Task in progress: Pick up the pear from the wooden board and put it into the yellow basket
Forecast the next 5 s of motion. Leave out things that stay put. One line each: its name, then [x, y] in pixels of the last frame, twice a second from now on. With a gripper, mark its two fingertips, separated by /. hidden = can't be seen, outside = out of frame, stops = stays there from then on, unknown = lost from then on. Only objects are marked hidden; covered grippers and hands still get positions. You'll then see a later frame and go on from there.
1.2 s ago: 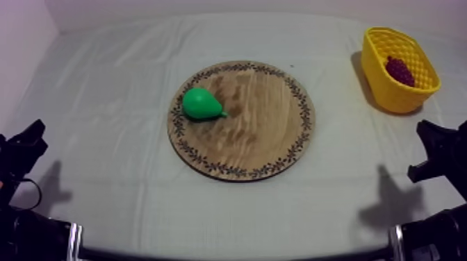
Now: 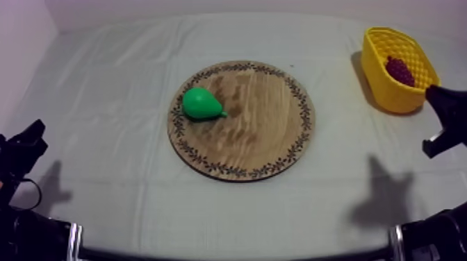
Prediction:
green pear: [202, 104] [202, 104] [202, 104] [202, 104] [202, 104] [202, 104] [202, 104] [202, 104] [202, 104] [202, 106] [205, 85]
robot's right gripper: [431, 94]/[432, 94] [410, 27]/[410, 27] outside [225, 0]/outside [215, 40]/[216, 40] [206, 58]/[213, 43] [196, 75]/[215, 30] [200, 87]/[217, 44] [203, 110]/[216, 72] [203, 117]/[213, 84] [199, 112]/[207, 86]

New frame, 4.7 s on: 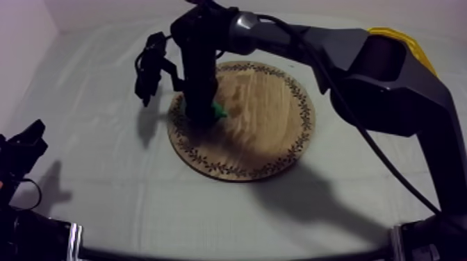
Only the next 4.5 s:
green pear: [202, 106] [207, 71] [268, 13] hidden [416, 15] [399, 66] [398, 87] stops
robot's right gripper: [201, 118]/[209, 90] [203, 88]/[213, 62] [256, 7]/outside outside [403, 13]/[428, 12] [392, 54]/[419, 51] [393, 46]/[421, 43] [413, 39]/[437, 32] [422, 111]/[440, 102] [426, 128]/[429, 127]

